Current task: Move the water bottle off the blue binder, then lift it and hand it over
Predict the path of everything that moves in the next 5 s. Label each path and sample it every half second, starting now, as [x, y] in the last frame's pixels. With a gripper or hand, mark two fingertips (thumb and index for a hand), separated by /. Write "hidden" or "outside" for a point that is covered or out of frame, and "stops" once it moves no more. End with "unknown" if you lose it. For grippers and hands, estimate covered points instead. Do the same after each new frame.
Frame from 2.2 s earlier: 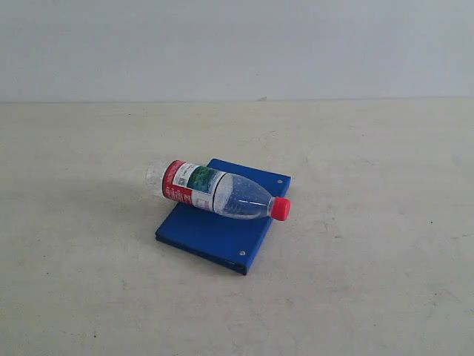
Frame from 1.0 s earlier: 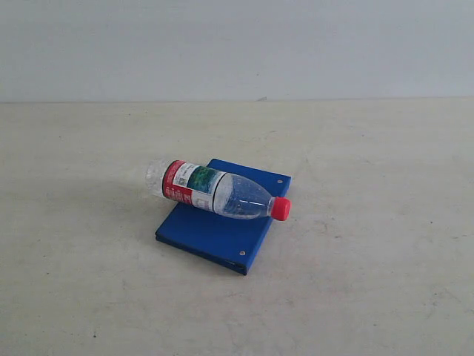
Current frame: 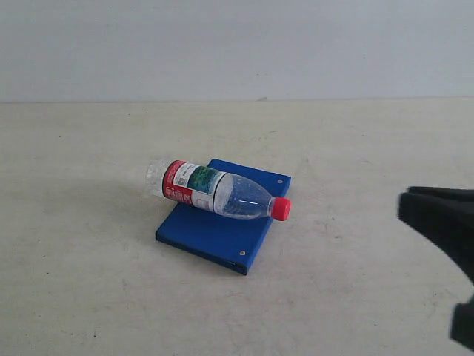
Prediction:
clear water bottle with red cap: [215, 191] [215, 191] [215, 191] [215, 191] [215, 191] [215, 191] [215, 191] [215, 189] [219, 184] [232, 168] [296, 138]
human hand: outside outside [225, 0]/[223, 21] [194, 14]/[195, 33] [188, 25]/[190, 42] [185, 29]/[188, 46] [178, 34]/[182, 52] [174, 38]/[179, 57] [170, 40]/[176, 59] [164, 39]/[170, 58] [144, 38]/[151, 53]
robot's right gripper: [401, 206]/[401, 205] [267, 244]/[284, 191] [264, 238]/[276, 194] [280, 223]/[296, 184] [260, 233]/[275, 194] [255, 237]/[275, 183] [259, 242]/[272, 177] [257, 249]/[274, 185] [280, 214]/[289, 194] [289, 186]/[301, 167] [341, 148]/[360, 135]

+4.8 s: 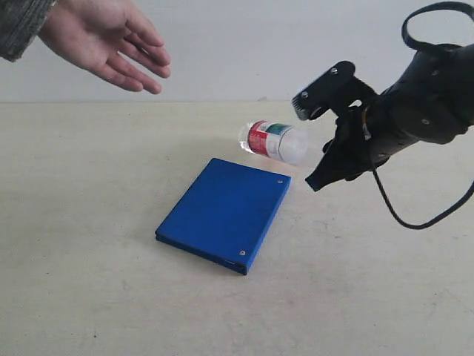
clear water bottle with red cap: [285, 145] [311, 129] [311, 127] [302, 128] [306, 128] [316, 130] [319, 130] stops
human hand: [161, 43]/[168, 61] [118, 30]/[124, 42] [128, 33]/[134, 45] [127, 31]/[133, 44] [119, 28]/[125, 40] [124, 36]/[130, 46] [120, 39]/[126, 47] [126, 39]/[133, 47] [123, 33]/[130, 42] [129, 24]/[136, 33] [148, 4]/[154, 11]
robot's right gripper: [331, 164]/[348, 150] [344, 123]/[365, 111] [336, 109]/[358, 98] [314, 87]/[336, 76] [306, 78]/[327, 66] [307, 78]/[326, 65] [303, 82]/[331, 62] outside [374, 40]/[375, 40] [348, 256]/[352, 253] [314, 307]/[357, 290]

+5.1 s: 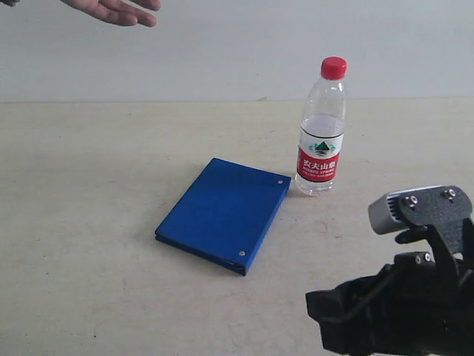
blue binder: [224, 214] [224, 214] [224, 214] [224, 214] [228, 215] [241, 219] [246, 220] [244, 223] [242, 223] [233, 220] [222, 221]
robot's left gripper: outside [41, 208]/[55, 204] [123, 186]/[145, 169] [150, 199]/[168, 182] [183, 210]/[200, 197] [194, 216]/[206, 203] [195, 221]/[203, 213] [188, 226]/[203, 212] [198, 229]/[217, 215] [216, 227]/[218, 225] [197, 233]/[199, 231]
robot's right gripper: [311, 304]/[355, 289] [308, 253]/[353, 254] [288, 208]/[328, 209] [271, 228]/[308, 231] [246, 211]/[280, 220] [244, 213]/[278, 222] [241, 220]/[276, 227] [252, 228]/[287, 237] [251, 231]/[287, 239] [240, 240]/[275, 244] [251, 249]/[283, 255]

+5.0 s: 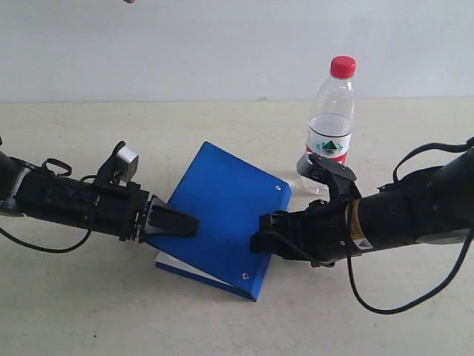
blue binder: [221, 221] [218, 201] [216, 194] [210, 192] [203, 191] [189, 176] [173, 161] [179, 163] [189, 168] [192, 173] [192, 174]
human hand: outside outside outside outside outside outside outside outside [102, 10]/[98, 24] [112, 12]/[108, 26] [133, 3]/[128, 18]
robot's left gripper: [197, 234]/[199, 232] [193, 217]/[194, 217] [188, 209]/[189, 209] [194, 211]/[195, 210] [175, 216]/[195, 217] [122, 163]/[146, 157] [136, 149]/[141, 148] [134, 172]/[153, 162] [156, 178]/[157, 177] [156, 211]/[157, 210] [133, 154]/[152, 151]
robot's right gripper: [250, 248]/[281, 255] [238, 246]/[263, 256] [225, 220]/[245, 229] [223, 213]/[242, 220] [227, 211]/[236, 215] [227, 240]/[227, 240] [220, 240]/[220, 240] [219, 239]/[219, 239] [219, 244]/[219, 244] [217, 250]/[217, 250] [216, 241]/[216, 241]

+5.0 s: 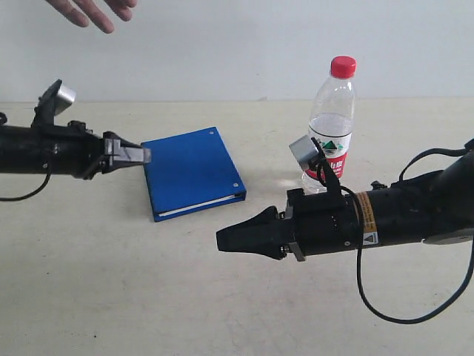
blue binder: [192, 174] [192, 174] [219, 205] [239, 229] [240, 229] [228, 230] [214, 233] [214, 233] [207, 235] [194, 238] [212, 243]
human hand: [133, 3]/[128, 18] outside outside [129, 13]/[126, 26] outside outside outside [162, 0]/[166, 10] [135, 1]/[136, 13] [110, 1]/[108, 16] [76, 15]/[92, 29]
robot's left gripper: [135, 159]/[152, 156] [147, 117]/[170, 116] [175, 142]/[180, 141] [207, 180]/[210, 178] [230, 134]/[233, 133] [167, 199]/[171, 199] [158, 196]/[163, 196] [143, 216]/[150, 214] [155, 215]/[161, 212] [134, 216]/[166, 208] [164, 235]/[189, 222]
robot's right gripper: [216, 241]/[216, 241] [192, 278]/[192, 278] [194, 277]/[194, 277] [211, 232]/[211, 232] [304, 220]/[304, 220] [262, 244]/[262, 244] [273, 232]/[274, 231] [285, 222]/[288, 221] [214, 283]/[214, 283] [226, 268]/[245, 260] [229, 264]/[251, 258]

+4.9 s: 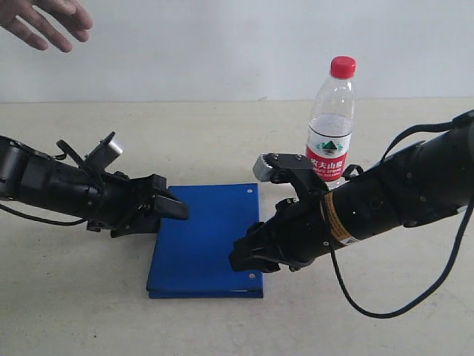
blue binder: [209, 242] [223, 246] [223, 256] [203, 250] [192, 244] [163, 264] [161, 275] [161, 275] [159, 261] [163, 251] [164, 221]
human hand: [73, 10]/[89, 25] [92, 31]/[107, 46] [110, 11]/[111, 26] [109, 0]/[112, 7] outside outside outside outside [135, 0]/[141, 4] [136, 2]/[133, 19] [142, 13]/[139, 31]
robot's left gripper: [160, 235]/[187, 222] [179, 229]/[182, 227] [179, 235]/[181, 234] [173, 198]/[174, 197] [168, 191]/[169, 190] [165, 161]/[166, 161] [132, 196]/[137, 196] [105, 257]/[132, 255] [152, 249]/[165, 240] [169, 231]/[171, 229] [165, 197]/[166, 196]
robot's right gripper: [229, 264]/[251, 258] [230, 264]/[251, 259] [227, 251]/[256, 240] [237, 231]/[278, 230] [247, 261]/[278, 265] [226, 248]/[251, 256] [218, 238]/[237, 256] [201, 254]/[221, 272] [203, 257]/[224, 274] [197, 268]/[218, 282] [194, 264]/[214, 269]

